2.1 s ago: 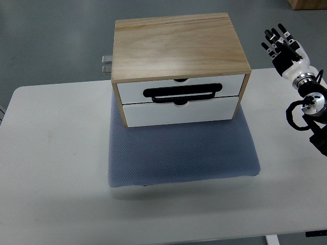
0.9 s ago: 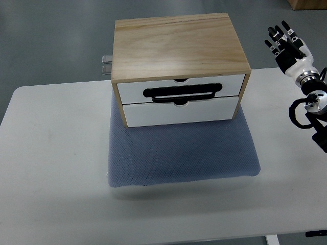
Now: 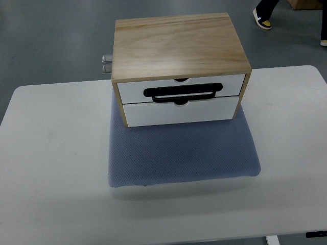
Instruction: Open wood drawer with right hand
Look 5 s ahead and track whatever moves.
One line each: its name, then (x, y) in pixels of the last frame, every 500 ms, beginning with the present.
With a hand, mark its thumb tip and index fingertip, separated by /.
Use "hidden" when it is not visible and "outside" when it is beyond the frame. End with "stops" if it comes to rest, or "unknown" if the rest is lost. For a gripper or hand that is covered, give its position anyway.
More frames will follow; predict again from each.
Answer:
white-fronted wooden drawer with black handle: (181, 89) (181, 89) (181, 89) (181, 89) (181, 89) (181, 89) (181, 89) (181, 89) (181, 92) (182, 97) (182, 99)
right robot hand: outside (240, 15)/(215, 0) (218, 73)/(178, 39) (209, 100)/(169, 71) (199, 119)/(159, 94) (198, 119)/(164, 93) (197, 119)/(167, 92) (197, 120)/(168, 94) (199, 125)/(169, 101) (203, 133)/(169, 110) (204, 138)/(168, 116)

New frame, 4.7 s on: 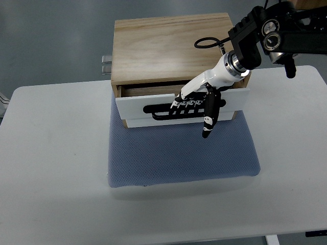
right robot hand: (204, 137)/(169, 115) (204, 139)/(167, 116) (204, 140)/(166, 117) (204, 141)/(166, 119) (203, 142)/(167, 119) (202, 137)/(168, 112) (206, 137)/(170, 112) (205, 137)/(170, 113) (206, 141)/(170, 118) (207, 145)/(170, 122) outside

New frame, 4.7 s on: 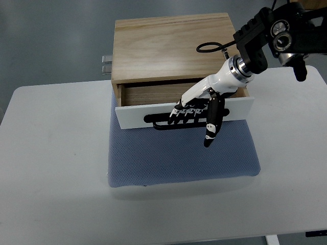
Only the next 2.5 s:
right robot hand: (206, 146)/(169, 123) outside outside outside outside (276, 14)/(291, 9)

